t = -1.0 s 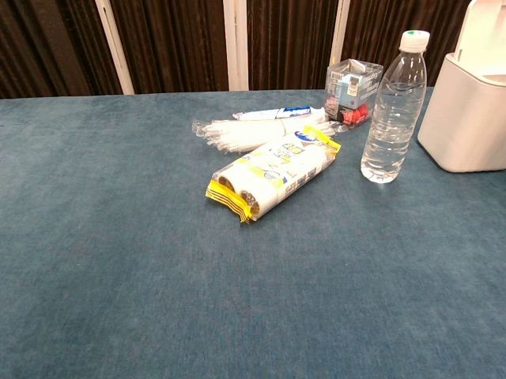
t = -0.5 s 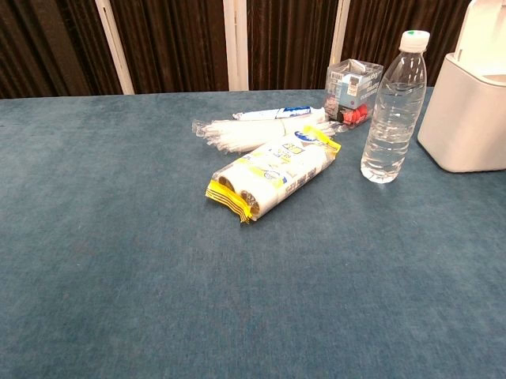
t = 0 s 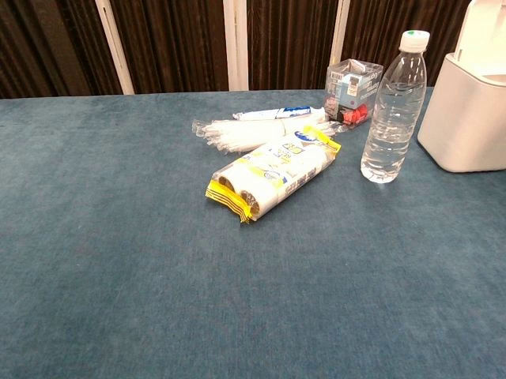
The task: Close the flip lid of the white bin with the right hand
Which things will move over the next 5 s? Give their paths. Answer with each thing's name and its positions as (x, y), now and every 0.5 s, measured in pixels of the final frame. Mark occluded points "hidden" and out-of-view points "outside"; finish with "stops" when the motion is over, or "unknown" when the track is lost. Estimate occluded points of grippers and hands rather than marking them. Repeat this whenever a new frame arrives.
white bin flip lid: (489, 31) (489, 31) (489, 31) (489, 31) (492, 31) (495, 34) (498, 45) (495, 59) (490, 66) stops

